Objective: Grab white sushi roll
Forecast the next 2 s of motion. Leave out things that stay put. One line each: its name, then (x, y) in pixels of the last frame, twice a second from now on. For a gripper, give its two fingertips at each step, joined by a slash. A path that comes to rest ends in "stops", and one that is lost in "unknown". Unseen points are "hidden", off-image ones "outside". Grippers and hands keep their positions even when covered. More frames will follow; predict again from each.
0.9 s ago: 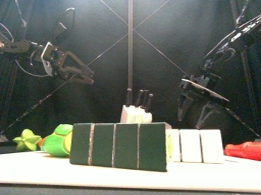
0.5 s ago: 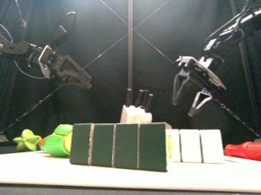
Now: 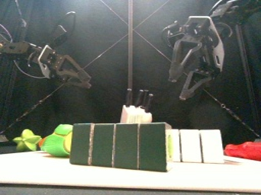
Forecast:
white sushi roll: (191, 146) (191, 146) (191, 146) (191, 146) (182, 136)
right gripper: (172, 81)/(183, 99) (172, 95)/(180, 107) (177, 121)/(181, 126) (178, 147)/(182, 144) (170, 141)/(175, 139)

